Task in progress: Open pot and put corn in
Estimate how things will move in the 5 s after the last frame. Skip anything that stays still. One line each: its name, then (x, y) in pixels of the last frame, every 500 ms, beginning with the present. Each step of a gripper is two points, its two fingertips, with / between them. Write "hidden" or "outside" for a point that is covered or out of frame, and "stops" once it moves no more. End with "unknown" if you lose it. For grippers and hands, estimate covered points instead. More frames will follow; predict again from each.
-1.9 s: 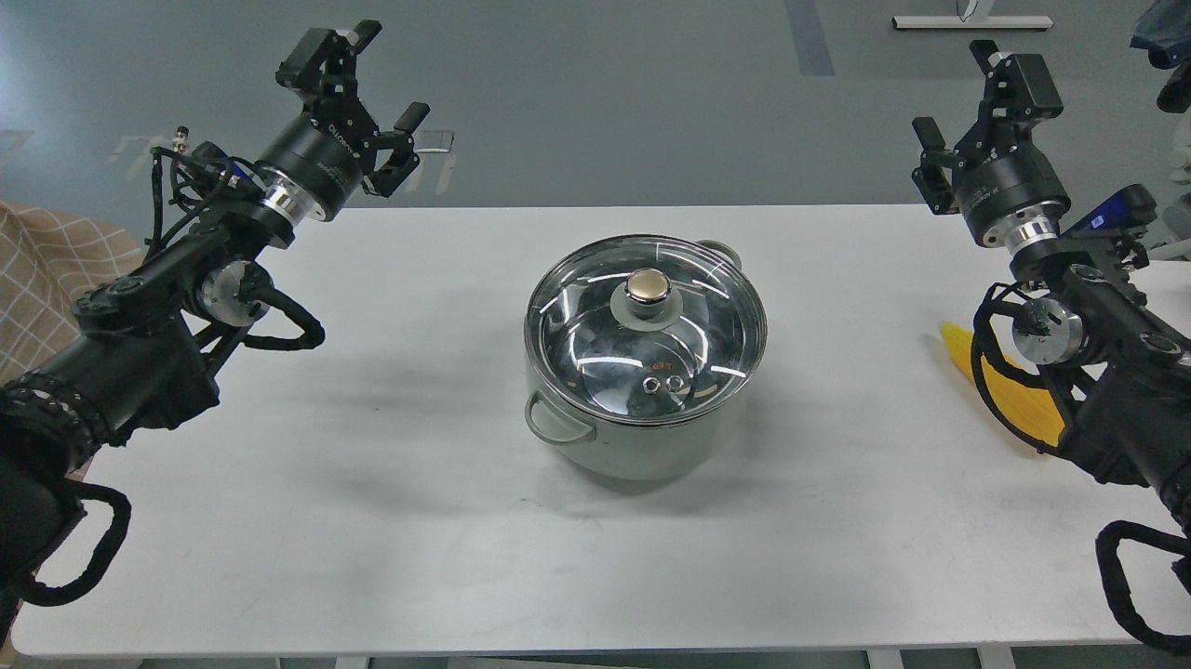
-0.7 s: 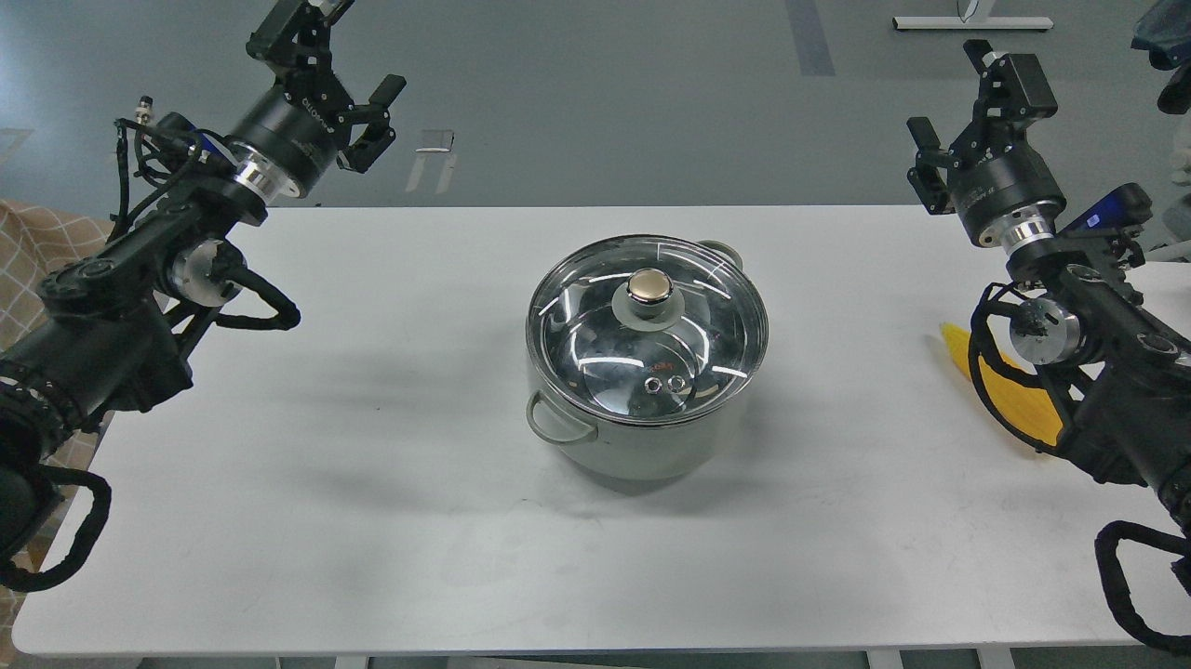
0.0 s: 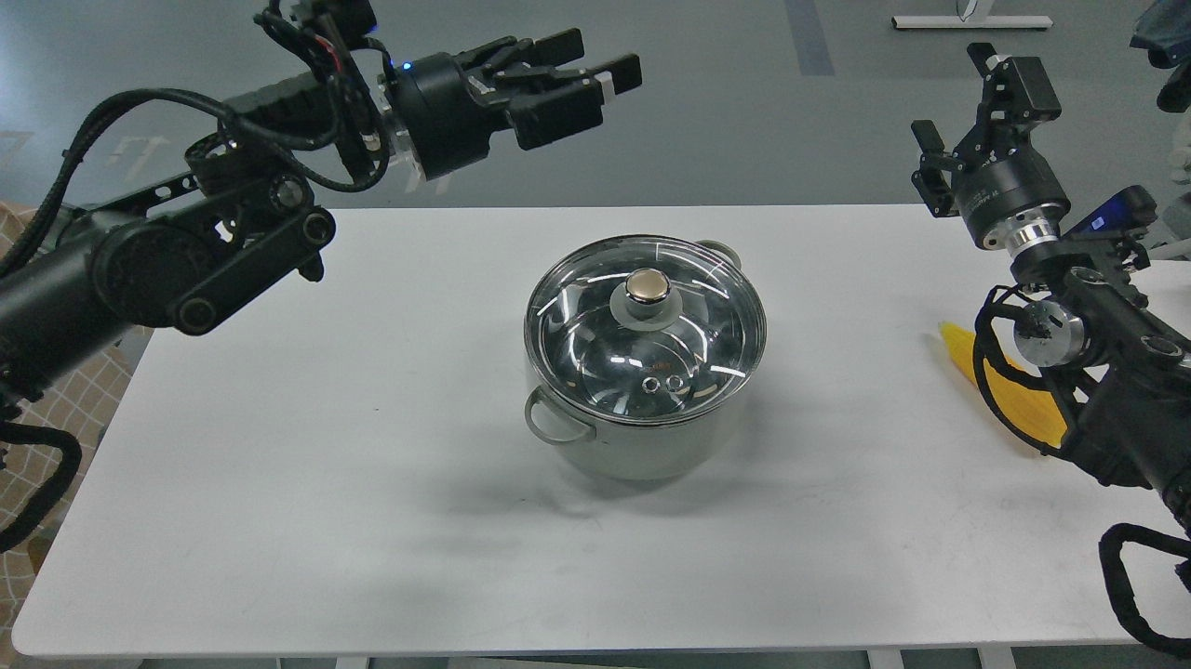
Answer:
glass pot lid with metal knob: (646, 327) (646, 327) (646, 327) (647, 320) (589, 239) (399, 238) (298, 334) (308, 375) (317, 391) stops
robot's left gripper: (630, 46)/(579, 33) (679, 290)/(645, 216) (670, 314)/(644, 261) (666, 283)/(662, 276) (641, 193)/(637, 186) (376, 152)/(369, 144) (298, 292)/(289, 285) (307, 349)/(296, 342) (331, 365)/(295, 349) (335, 357)/(283, 335) (247, 50)/(215, 83)
robot's right gripper: (980, 48)/(922, 118) (977, 57)/(921, 127) (961, 62)/(908, 132) (958, 64)/(906, 134) (958, 65)/(906, 135) (958, 72)/(907, 141) (946, 89)/(899, 157) (945, 90)/(898, 158) (943, 91)/(896, 159) (943, 90)/(896, 158) (959, 78)/(937, 148)

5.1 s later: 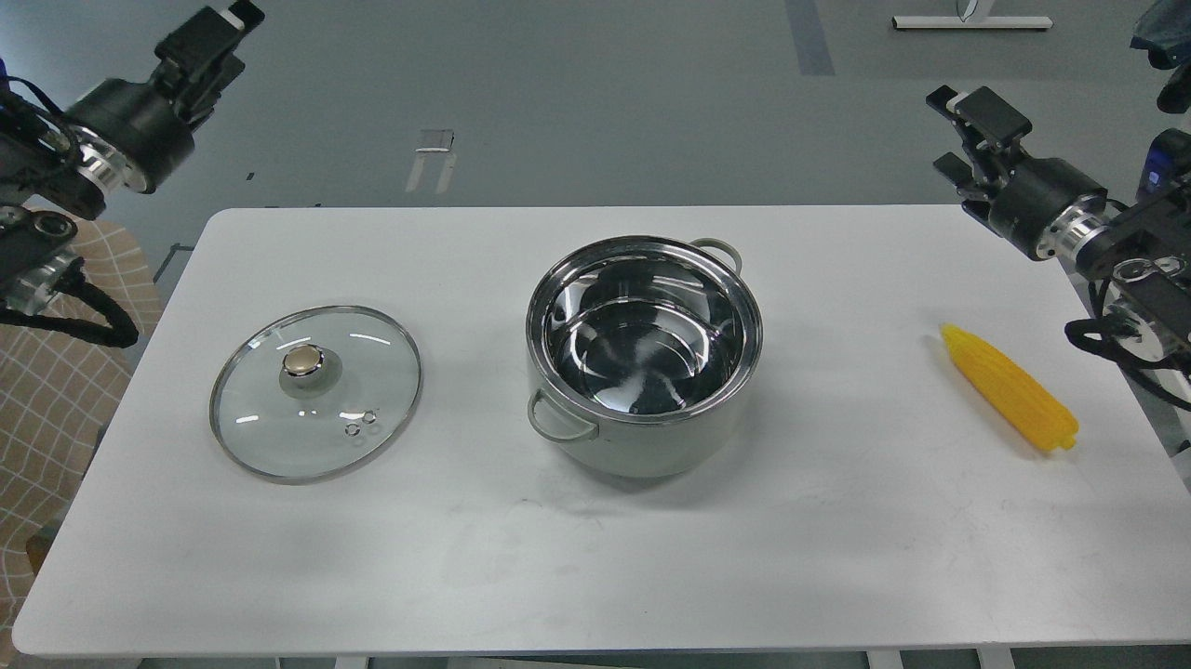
yellow corn cob: (1010, 388) (1010, 388) (1010, 388) (1010, 388) (1004, 388) (943, 255) (741, 245) (659, 301) (662, 327) (648, 350) (648, 347)
robot's left gripper: outside/(236, 50) outside/(320, 7) outside/(344, 17) outside/(356, 17) outside/(358, 17) outside/(359, 17) outside/(370, 17) outside/(385, 18) outside/(384, 18) outside/(384, 17) outside/(406, 28)
robot's right gripper: (939, 100)/(943, 161) (1013, 261)/(1083, 265) (992, 370)/(1060, 354) (974, 397)/(1035, 370) (989, 386)/(994, 383) (946, 275)/(946, 275) (728, 219)/(728, 219) (644, 307)/(652, 296) (643, 349)/(669, 312) (636, 344)/(673, 295) (676, 16)/(738, 25)

